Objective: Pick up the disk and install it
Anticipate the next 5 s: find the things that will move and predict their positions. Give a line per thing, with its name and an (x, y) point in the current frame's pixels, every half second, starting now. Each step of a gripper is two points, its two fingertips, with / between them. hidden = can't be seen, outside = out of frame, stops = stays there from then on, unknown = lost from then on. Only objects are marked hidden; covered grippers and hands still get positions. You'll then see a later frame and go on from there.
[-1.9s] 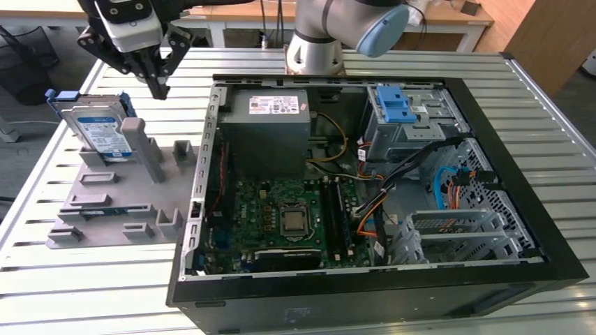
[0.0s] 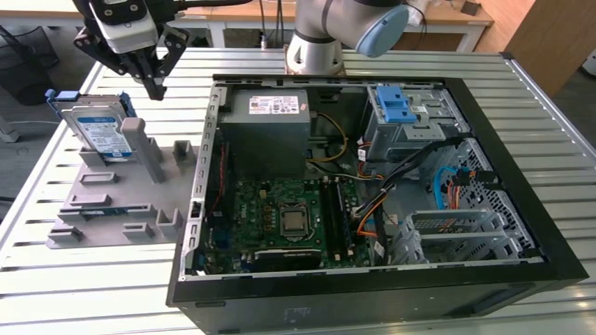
gripper: (161, 97)/(161, 97) (160, 97)/(160, 97) (159, 97)/(159, 97) (159, 97)/(158, 97) (157, 97)/(157, 97) (152, 97)/(151, 97) (146, 96)/(146, 96) (143, 96)/(142, 96) (140, 96)/(139, 96) (137, 96)/(137, 96) (135, 96)/(135, 96)

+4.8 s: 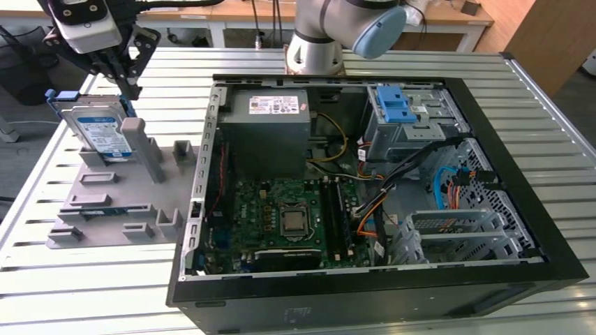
gripper: (136, 96)/(135, 96) (133, 96)/(133, 96) (128, 95)/(128, 95) (122, 90)/(122, 90) (116, 89)/(115, 88) (101, 89)/(100, 89) (86, 91)/(86, 91) (73, 91)/(73, 91) (66, 89)/(65, 89) stops

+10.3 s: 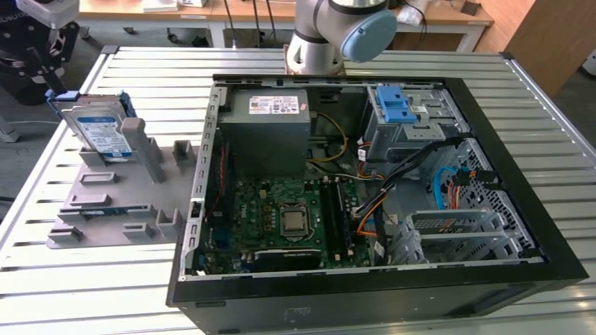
gripper: (61, 91)/(60, 91) (60, 92)/(60, 92) (61, 92)/(60, 92) (62, 91)/(62, 91) (62, 92)/(62, 92) (62, 93)/(62, 93) (63, 94)/(62, 94) (65, 92)/(61, 95) (70, 86)/(58, 99) (72, 85)/(56, 105) (72, 87)/(58, 106)

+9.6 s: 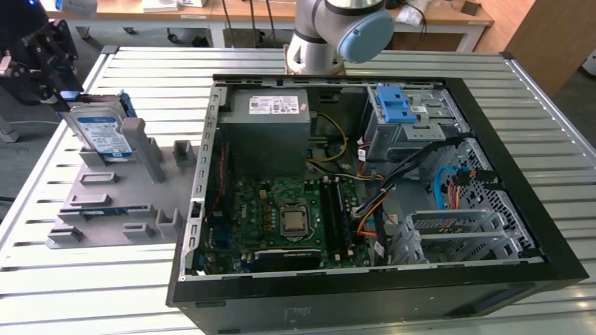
gripper: (77, 92)/(64, 111) (78, 94)/(65, 113) (78, 98)/(68, 113) (78, 98)/(68, 113) (79, 98)/(68, 115) (81, 100)/(69, 118) (82, 102)/(70, 120) stops

